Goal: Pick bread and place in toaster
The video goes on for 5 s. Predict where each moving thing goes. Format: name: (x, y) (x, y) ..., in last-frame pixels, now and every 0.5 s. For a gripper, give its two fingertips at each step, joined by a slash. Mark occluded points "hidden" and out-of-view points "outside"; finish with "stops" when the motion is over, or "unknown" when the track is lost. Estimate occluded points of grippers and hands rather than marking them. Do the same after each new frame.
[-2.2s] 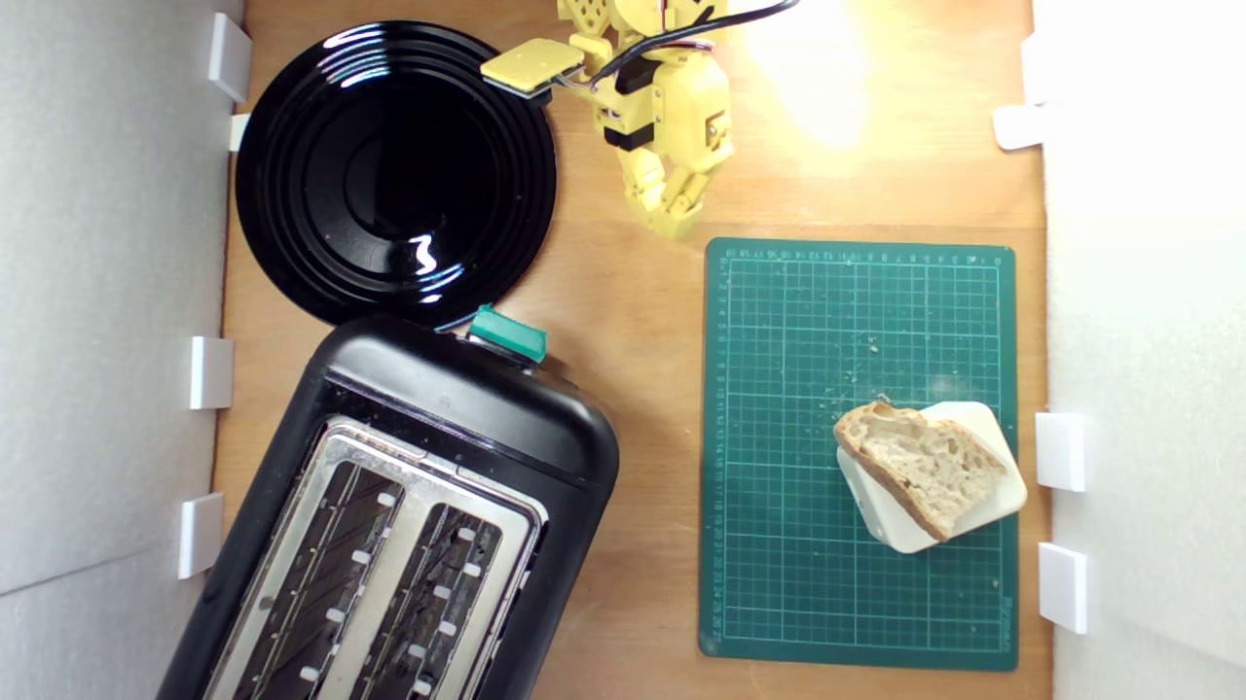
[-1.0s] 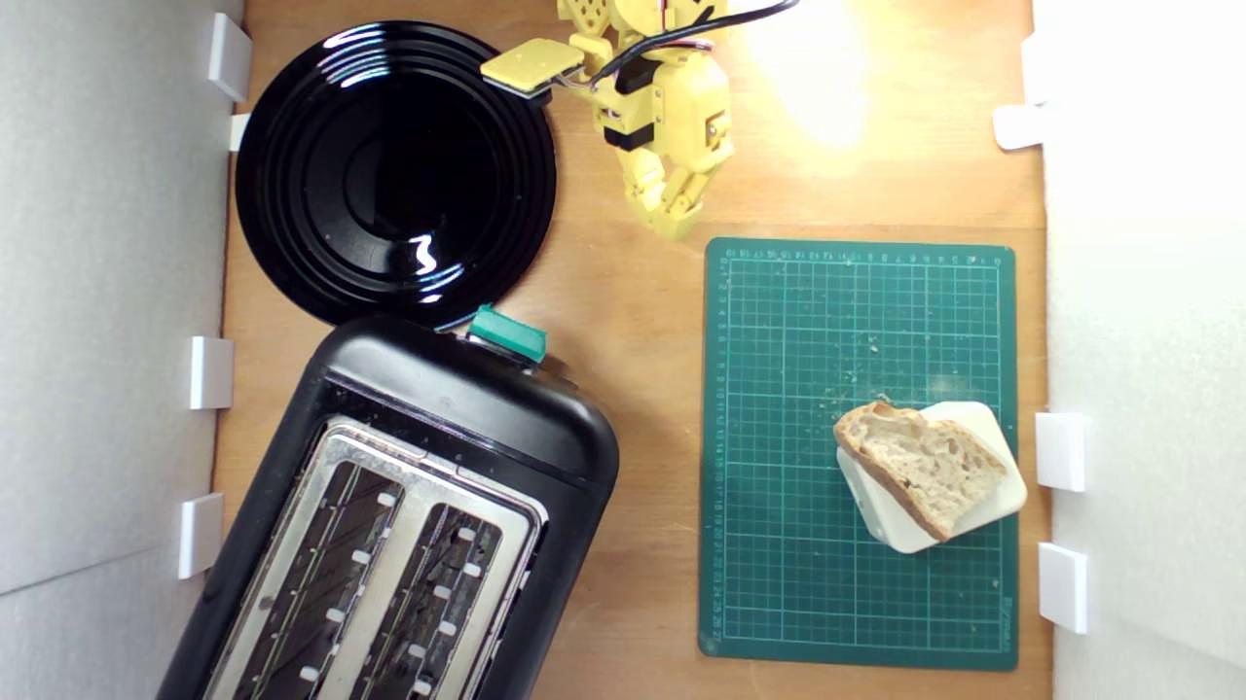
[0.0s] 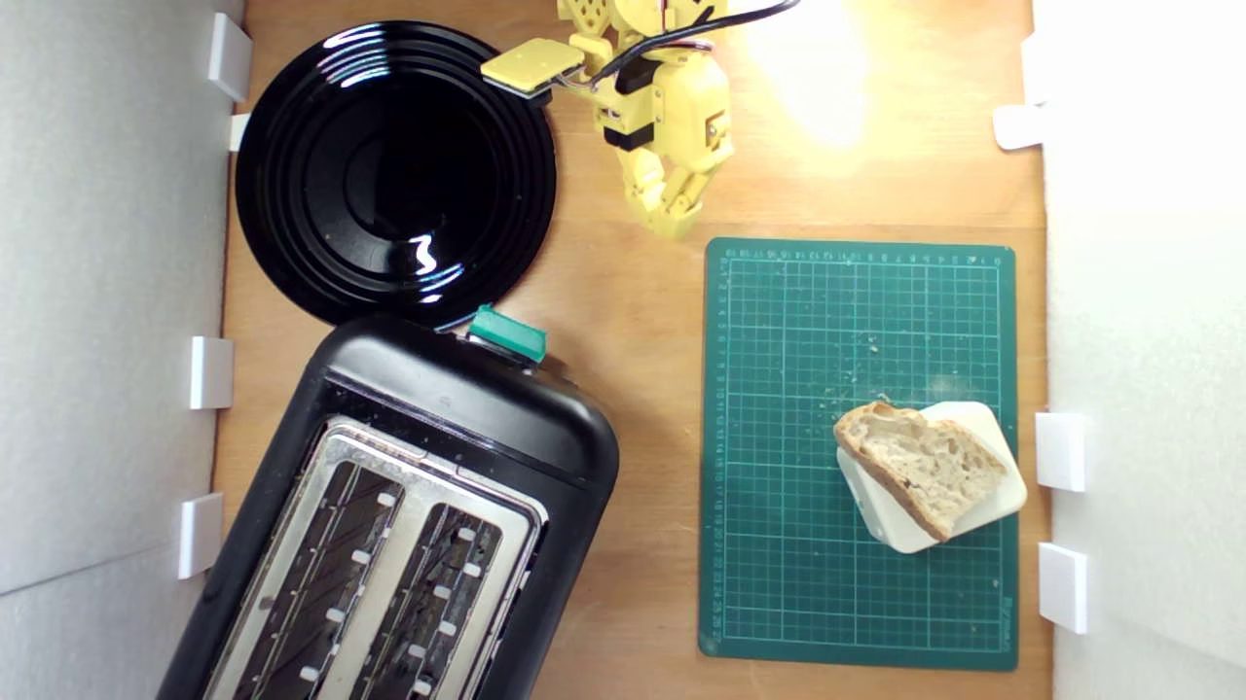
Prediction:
yellow gripper: (660, 227)/(674, 235) (665, 235)/(679, 242) (688, 278)/(701, 285) (703, 310)/(721, 320) (716, 333)/(752, 352) (734, 352)/(785, 375) (763, 360)/(816, 380) (792, 368)/(846, 385) (813, 381)/(873, 397) (827, 397)/(897, 413) (840, 412)/(919, 427)

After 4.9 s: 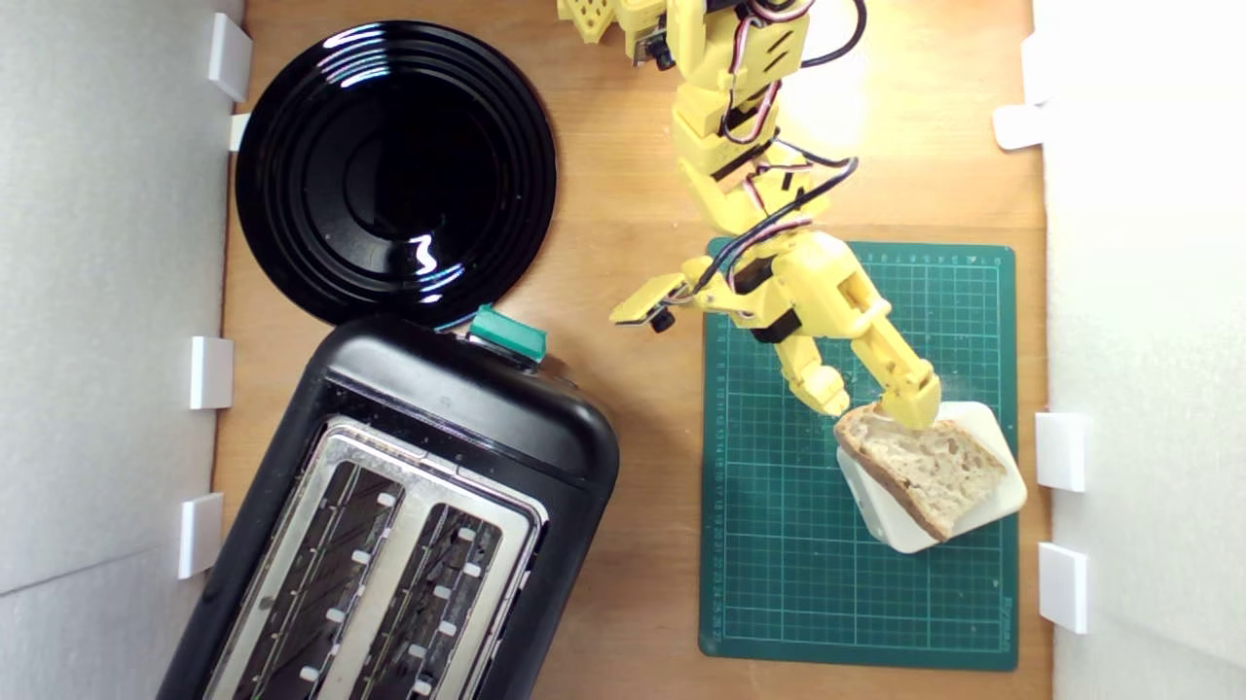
slice of bread: (921, 465) (921, 465) (921, 465) (921, 465) (922, 470) (922, 480) (920, 495) (915, 506) (908, 490) (889, 443) (702, 404)
yellow gripper: (839, 410)/(917, 426) (842, 418)/(927, 434) (841, 426)/(926, 445) (839, 436)/(923, 457) (847, 440)/(910, 457) (854, 442)/(902, 455) (857, 450)/(905, 461) (850, 455)/(905, 465) (815, 417)/(893, 415) (775, 359)/(879, 343) (596, 307)/(727, 303)

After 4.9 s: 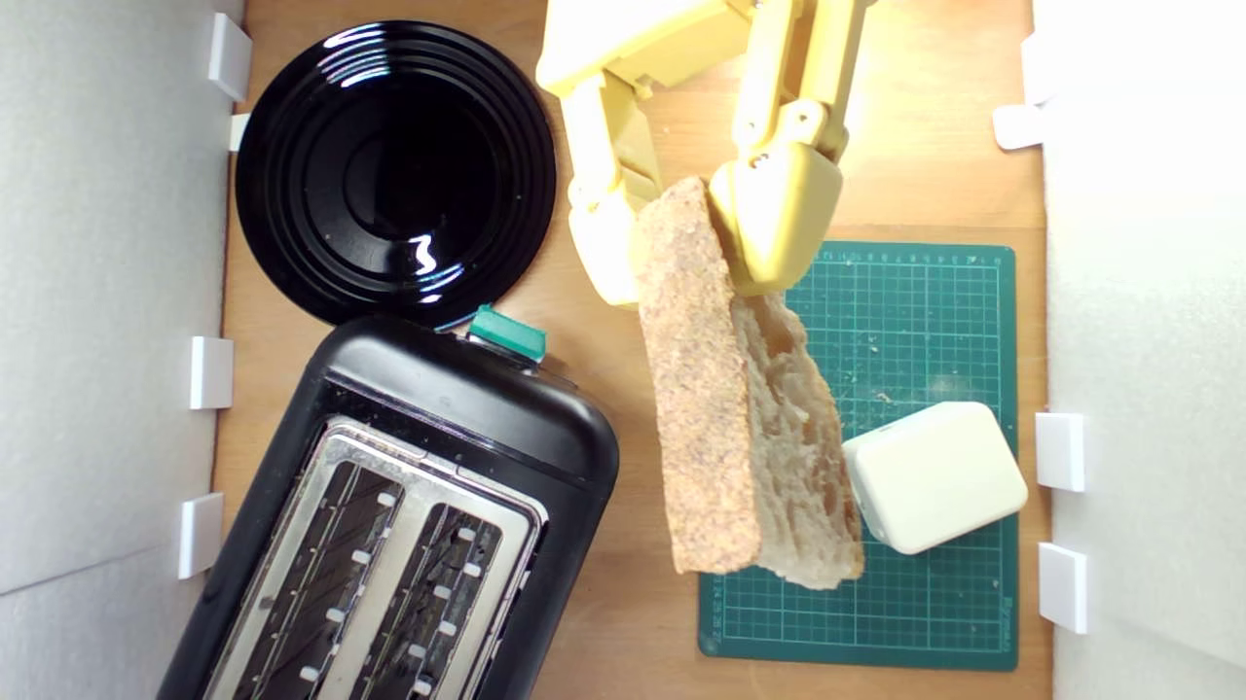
slice of bread: (740, 397) (551, 436) (440, 457) (330, 478) (322, 506) (319, 510) (320, 525) (327, 541) (330, 550) (323, 564) (314, 595)
yellow gripper: (627, 299)/(757, 290) (473, 336)/(607, 354) (381, 359)/(496, 390) (289, 381)/(384, 426) (281, 419)/(365, 463) (278, 431)/(355, 475) (279, 451)/(354, 496) (286, 471)/(359, 515) (288, 480)/(364, 525) (273, 470)/(372, 526) (280, 444)/(388, 504)

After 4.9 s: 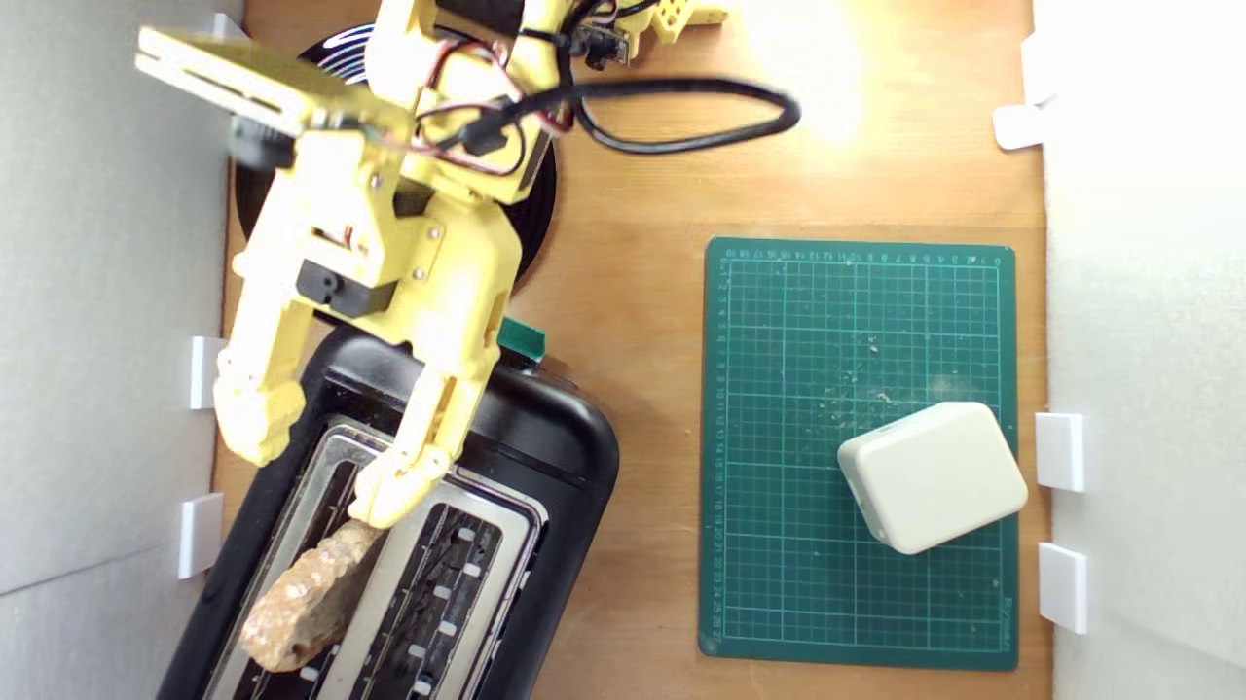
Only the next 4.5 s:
yellow gripper: (253, 459)/(366, 523) (387, 384)/(478, 427) (521, 309)/(589, 332) (619, 259)/(658, 268) (643, 251)/(661, 257) (643, 242)/(660, 249) (641, 230)/(656, 238) stops

